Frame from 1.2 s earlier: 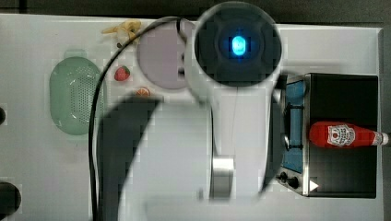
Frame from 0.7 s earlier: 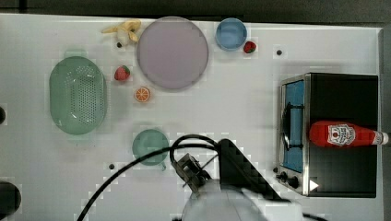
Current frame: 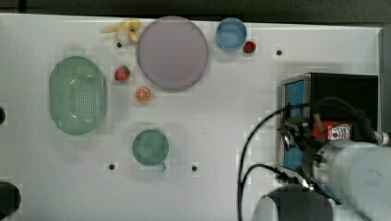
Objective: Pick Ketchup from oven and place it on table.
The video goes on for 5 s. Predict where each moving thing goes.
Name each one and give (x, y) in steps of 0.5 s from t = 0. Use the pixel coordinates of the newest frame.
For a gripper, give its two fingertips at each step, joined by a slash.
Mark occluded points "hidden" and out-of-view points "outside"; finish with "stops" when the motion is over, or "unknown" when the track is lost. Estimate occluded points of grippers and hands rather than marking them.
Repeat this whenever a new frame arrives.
red ketchup bottle: (347, 135) (347, 135) (348, 135) (351, 135) (353, 136) (310, 111) (256, 113) (227, 122) (223, 122) stops
gripper: (311, 171)/(297, 132) (348, 147)/(343, 110) (345, 153)/(341, 120) (337, 152)/(335, 122) (341, 147)/(341, 126) (298, 123)/(291, 99) (223, 131)/(214, 109) (203, 138)/(197, 120) (210, 141)/(206, 127) (207, 138)/(201, 116) (216, 129)/(208, 100)

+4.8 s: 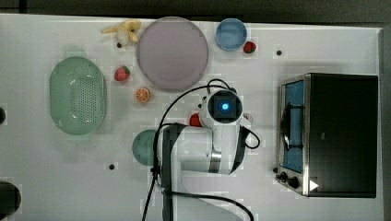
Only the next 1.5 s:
gripper: (214, 137)/(208, 110) (222, 113)/(211, 75) (216, 126)/(203, 80) (222, 128)/(210, 86)

